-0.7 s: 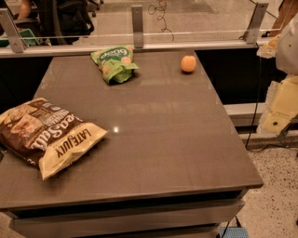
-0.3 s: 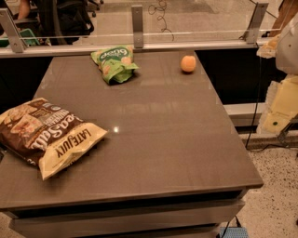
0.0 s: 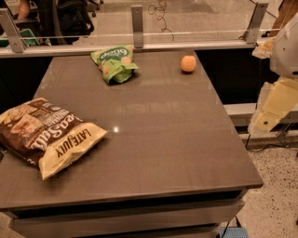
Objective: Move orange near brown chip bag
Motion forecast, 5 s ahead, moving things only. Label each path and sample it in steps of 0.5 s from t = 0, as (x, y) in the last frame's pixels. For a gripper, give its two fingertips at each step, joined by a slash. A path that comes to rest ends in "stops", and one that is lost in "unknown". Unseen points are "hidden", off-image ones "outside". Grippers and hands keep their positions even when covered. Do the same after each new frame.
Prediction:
robot gripper: (252, 132)/(254, 53) (226, 117)/(238, 47) (208, 102)/(227, 44) (197, 90)/(220, 46) (191, 84)/(215, 50) (187, 82)/(210, 50) (182, 80)/(206, 51) (179, 77)/(203, 51) (180, 74)/(197, 53) (181, 70)/(190, 57) (176, 71)/(184, 60)

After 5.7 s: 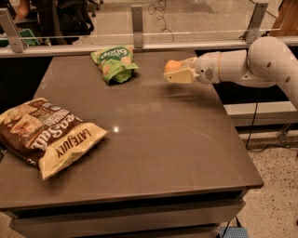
orange: (173, 69) (153, 83) (133, 98) (128, 110) (123, 122) (119, 127) (118, 129) (119, 131) (121, 134) stops
robot gripper: (165, 77)/(174, 64) (145, 92)/(153, 77) (125, 107)/(132, 91) (120, 120)/(126, 102) (115, 133)/(121, 113) (114, 140)/(116, 118) (112, 142)/(113, 120) (114, 147)/(113, 116) (124, 152)/(119, 105) (135, 146)/(131, 92) (156, 123)/(157, 73)

